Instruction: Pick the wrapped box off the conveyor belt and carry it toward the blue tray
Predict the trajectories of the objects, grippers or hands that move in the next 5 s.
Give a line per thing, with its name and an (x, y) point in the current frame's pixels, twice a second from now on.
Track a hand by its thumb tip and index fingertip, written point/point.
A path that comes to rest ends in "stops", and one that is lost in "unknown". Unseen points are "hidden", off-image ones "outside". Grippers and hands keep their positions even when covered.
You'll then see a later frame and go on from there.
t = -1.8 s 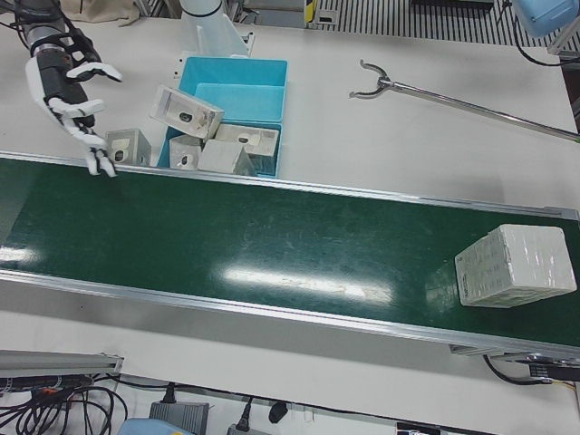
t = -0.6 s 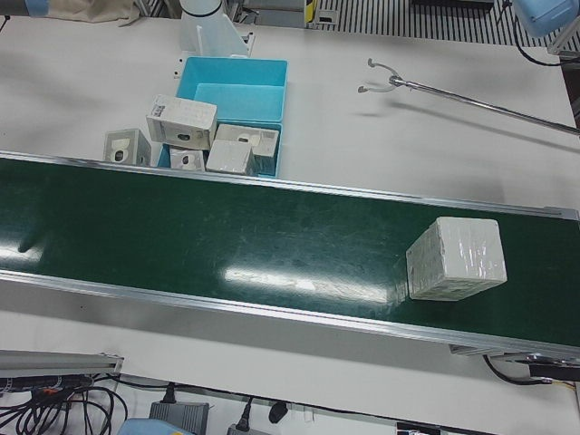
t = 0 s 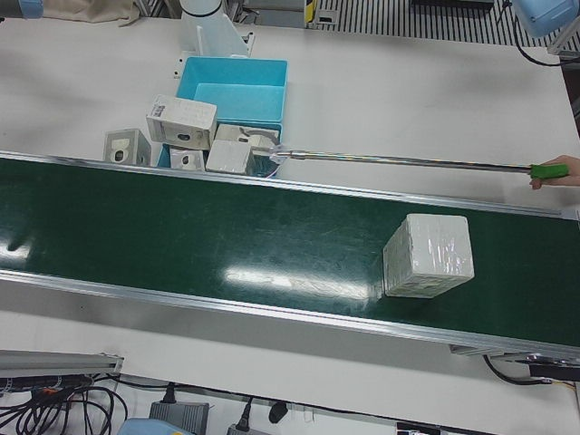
plastic-wrapped white box: (429, 255) (404, 252) (380, 249) (357, 247) (335, 244) (309, 241) (284, 238) (261, 236) (238, 233) (216, 230) (194, 228)
white box with printed label: (182, 122) (182, 122) (182, 122) (181, 122) (180, 122) (345, 154) (522, 187) (574, 198) (576, 201) hidden hidden
white product box: (231, 160) (365, 178) (498, 195) hidden hidden hidden hidden hidden hidden hidden hidden
white box with camera picture: (246, 149) (246, 149) (246, 149) (246, 149) (246, 149) (246, 149) (246, 149) (245, 150) (244, 151) (333, 116) (419, 129)
metal reacher tool with green handle: (408, 161) (443, 127) (479, 92) (446, 93) (360, 121) (414, 126) (476, 129) (459, 133) (409, 136) (456, 108) (475, 107)
human hand: (541, 166)/(535, 188) outside outside outside (492, 121)/(490, 153) outside outside outside (553, 121)/(553, 154) outside outside

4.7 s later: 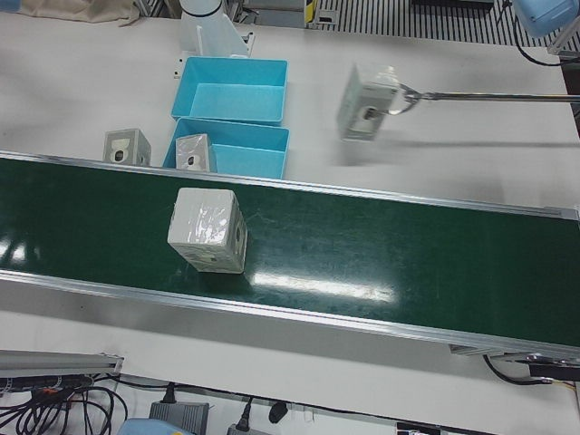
plastic-wrapped white box: (208, 229) (186, 227) (165, 225) (144, 222) (123, 220) (103, 218) (84, 215) (66, 213) (48, 211) (33, 208) (20, 205)
white box with camera picture: (367, 102) (445, 142) (523, 181) (559, 198) (563, 197) (567, 196) stops
metal reacher tool with green handle: (476, 97) (474, 112) (472, 127) (470, 137) (468, 144) (466, 152) stops

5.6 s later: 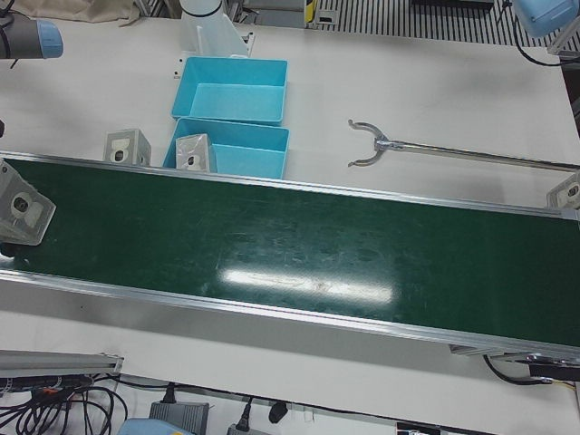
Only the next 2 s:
plastic-wrapped white box: (5, 201) (15, 173) (59, 143) (104, 113) (142, 87)

